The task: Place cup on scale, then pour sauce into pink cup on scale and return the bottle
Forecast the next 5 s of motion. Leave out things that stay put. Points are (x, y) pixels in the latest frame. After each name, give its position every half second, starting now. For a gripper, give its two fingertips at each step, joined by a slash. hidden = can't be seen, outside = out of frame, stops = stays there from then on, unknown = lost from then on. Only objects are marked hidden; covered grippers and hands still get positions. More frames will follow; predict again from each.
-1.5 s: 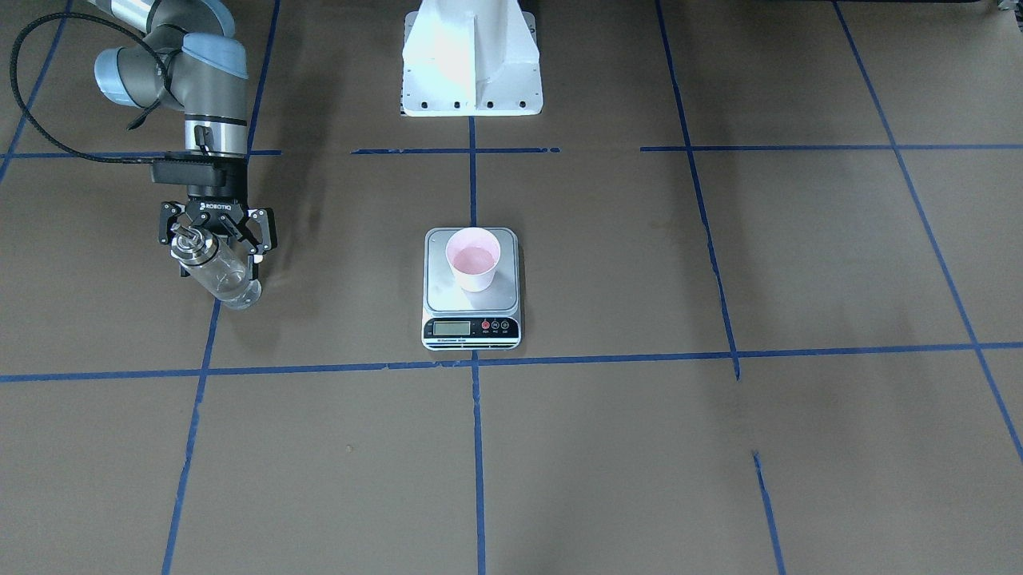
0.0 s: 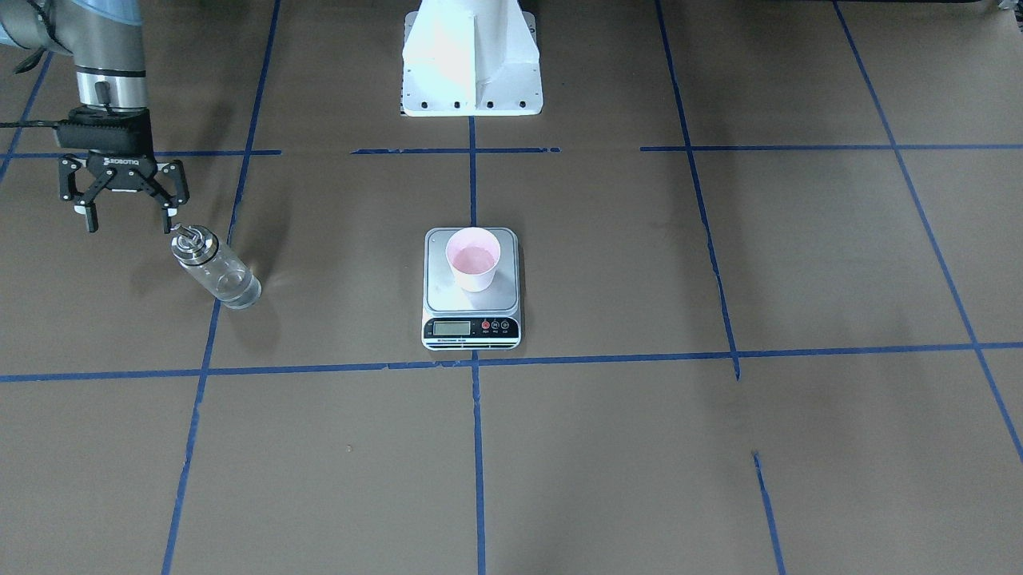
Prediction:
black two-finger gripper: (91, 230)/(168, 230) (36, 239)/(91, 239) (0, 244)/(40, 244) outside outside outside outside outside outside outside outside

